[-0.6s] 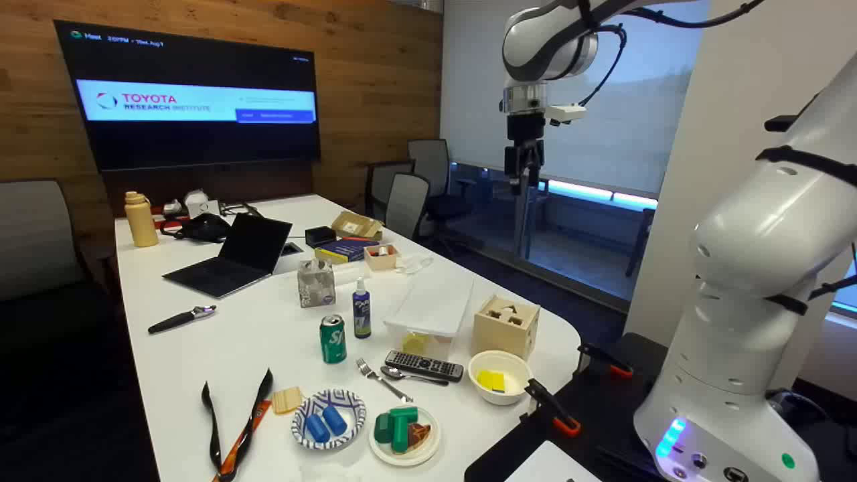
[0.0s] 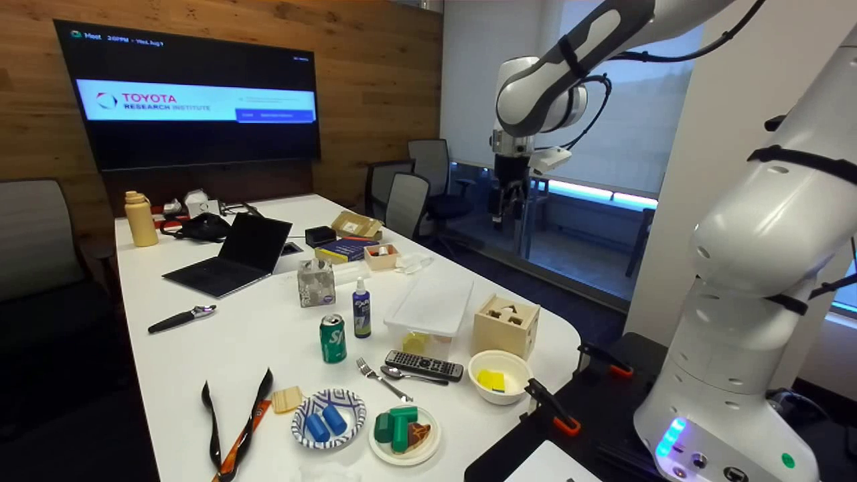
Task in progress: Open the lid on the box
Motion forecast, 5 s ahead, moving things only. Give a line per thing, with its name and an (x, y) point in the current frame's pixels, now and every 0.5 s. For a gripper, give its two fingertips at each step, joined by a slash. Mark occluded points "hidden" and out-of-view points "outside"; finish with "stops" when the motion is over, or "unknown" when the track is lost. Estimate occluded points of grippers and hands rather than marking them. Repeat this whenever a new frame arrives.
gripper: (516, 218)/(499, 229) (519, 251)/(500, 268) (520, 275)/(500, 293) (520, 282)/(500, 300) (519, 291)/(499, 309) (515, 298)/(496, 316) (513, 295)/(493, 313) (514, 297)/(494, 315) (516, 295)/(496, 312) stops

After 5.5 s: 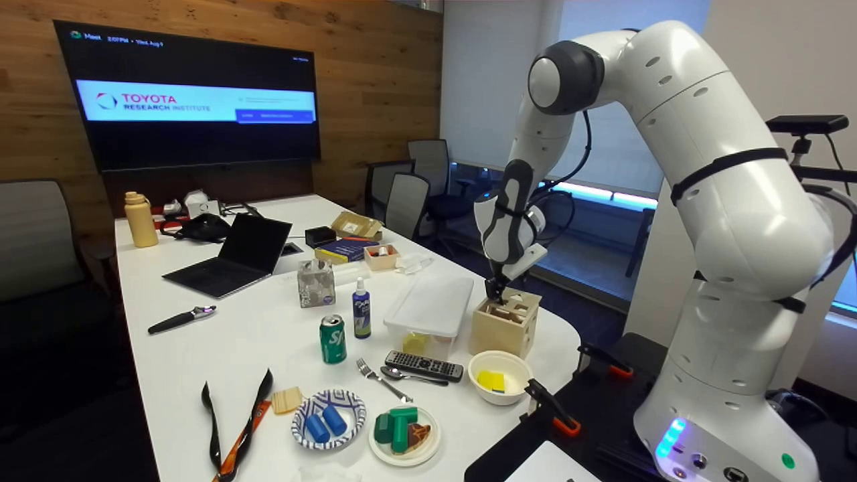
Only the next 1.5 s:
gripper: (521, 289)/(501, 304) (514, 286)/(495, 302) (513, 283)/(495, 298) (520, 272)/(501, 286)

